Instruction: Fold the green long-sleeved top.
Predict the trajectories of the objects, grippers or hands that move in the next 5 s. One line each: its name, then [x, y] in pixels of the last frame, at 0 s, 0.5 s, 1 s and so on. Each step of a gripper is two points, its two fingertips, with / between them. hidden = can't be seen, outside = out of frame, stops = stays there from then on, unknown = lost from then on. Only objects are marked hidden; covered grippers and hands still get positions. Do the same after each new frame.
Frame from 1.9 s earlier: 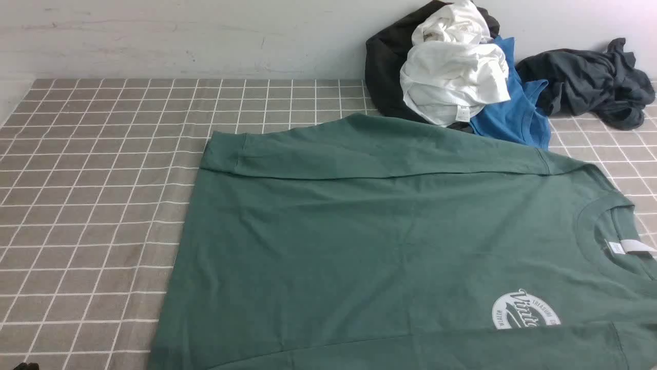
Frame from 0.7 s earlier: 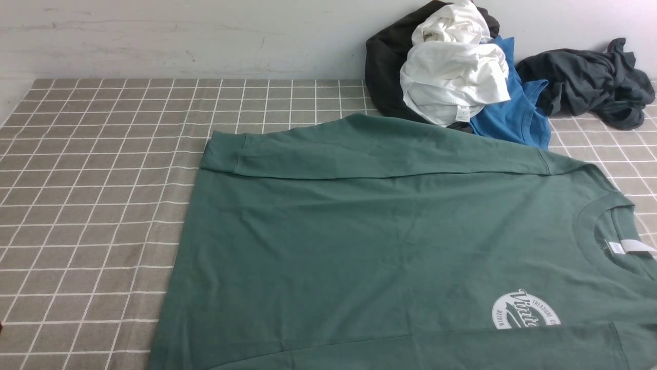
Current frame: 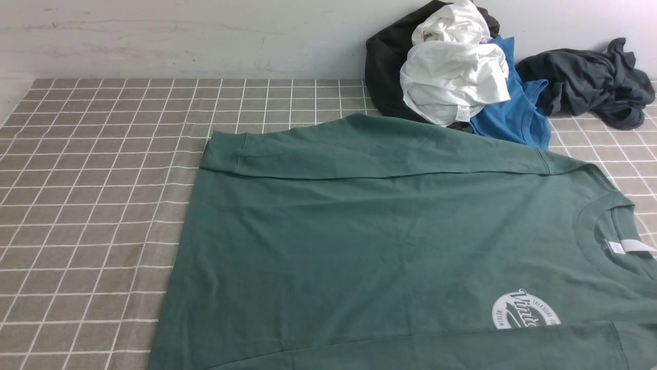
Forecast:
robot's left gripper: outside [61, 346]/[62, 347] outside outside [147, 274]/[150, 275] [185, 195]/[191, 197] [197, 158]/[224, 160] [214, 161]/[221, 162] [212, 151]/[214, 151] [169, 259]/[172, 260] [158, 248]/[190, 261]
robot's right gripper: outside outside [555, 325]/[555, 325] [551, 326]/[551, 326] [553, 325]/[553, 325] [553, 322]/[553, 322] [552, 316]/[553, 316] stops

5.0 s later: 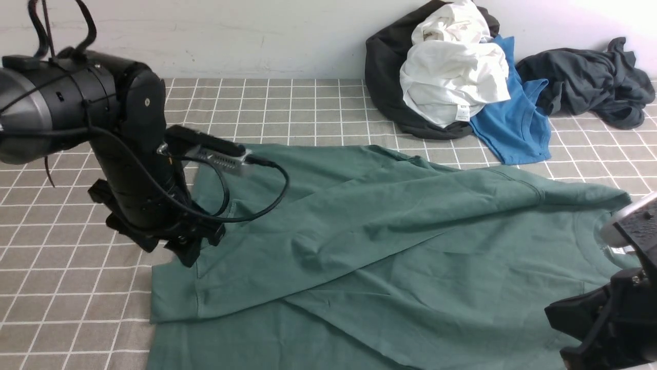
green long-sleeved top: [396, 268] [396, 268] [396, 268] [396, 268] [396, 268] [397, 266] [397, 266] [397, 266] [395, 267] [383, 271] [377, 272]
robot's left gripper: [158, 248]/[190, 261] [169, 175]/[200, 194] [31, 237]/[55, 249] [34, 287]/[58, 297] [27, 279]/[51, 290] [52, 273]/[75, 283] outside outside outside [93, 369]/outside [90, 347]/[91, 348]
robot's right gripper: [555, 315]/[556, 315] [551, 231]/[558, 230] [477, 177]/[504, 170] [492, 149]/[493, 148] [488, 143]/[488, 143] [554, 199]/[554, 199] [541, 44]/[541, 44] [502, 120]/[502, 120] [532, 120]/[532, 120] [547, 251]/[548, 248] outside/[608, 350]

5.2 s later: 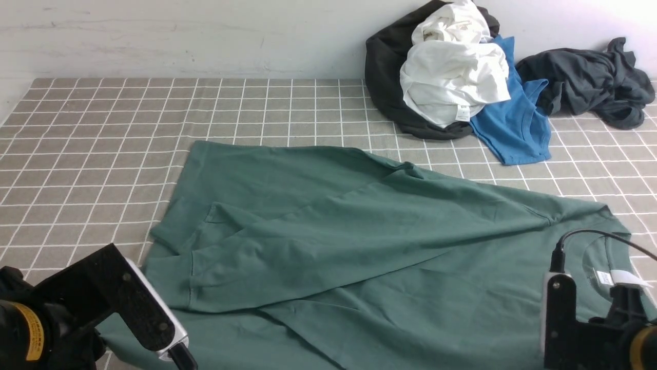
green long-sleeved top: [376, 272] [368, 247] [376, 216] [370, 211] [372, 212] [372, 210] [370, 210] [369, 210] [368, 210] [421, 203] [357, 207]
robot's left gripper: [89, 346]/[91, 347] [93, 273]/[96, 275] [148, 147]/[151, 147] [149, 129]/[168, 133] [114, 54]/[133, 59] [39, 51]/[39, 51] outside [35, 280]/[35, 280] [39, 279]/[39, 279] [48, 285]/[48, 285] [54, 287]/[54, 287]
robot's right gripper: outside/[594, 346] [630, 286]/[631, 285] [570, 172]/[571, 171] [548, 167]/[562, 160] [421, 188]/[422, 187] [397, 150]/[397, 150] [412, 152]/[413, 152] [590, 218]/[627, 218] [595, 231]/[620, 233] [655, 132]/outside [324, 149]/[328, 149]

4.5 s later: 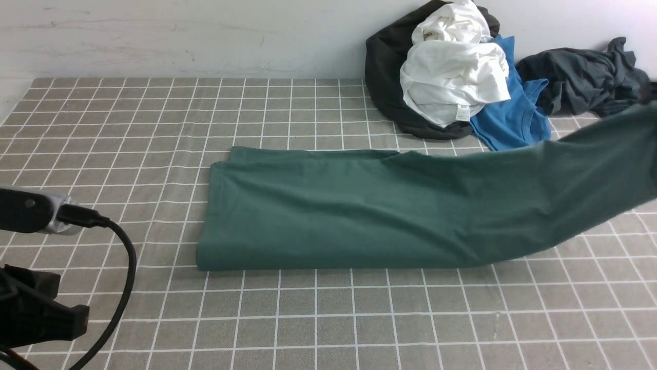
green long-sleeved top: [421, 203] [357, 207] [318, 210] stops
robot's left gripper: [48, 285]/[48, 285] [54, 287]/[54, 287] [54, 287]/[54, 287] outside outside outside outside stops
robot's right gripper: [655, 132]/outside [324, 149]/[328, 149] [217, 178]/[226, 178] [244, 201]/[255, 196] [192, 203]/[192, 203] [334, 46]/[334, 46] [579, 193]/[580, 193] [584, 316]/[584, 316] outside outside outside

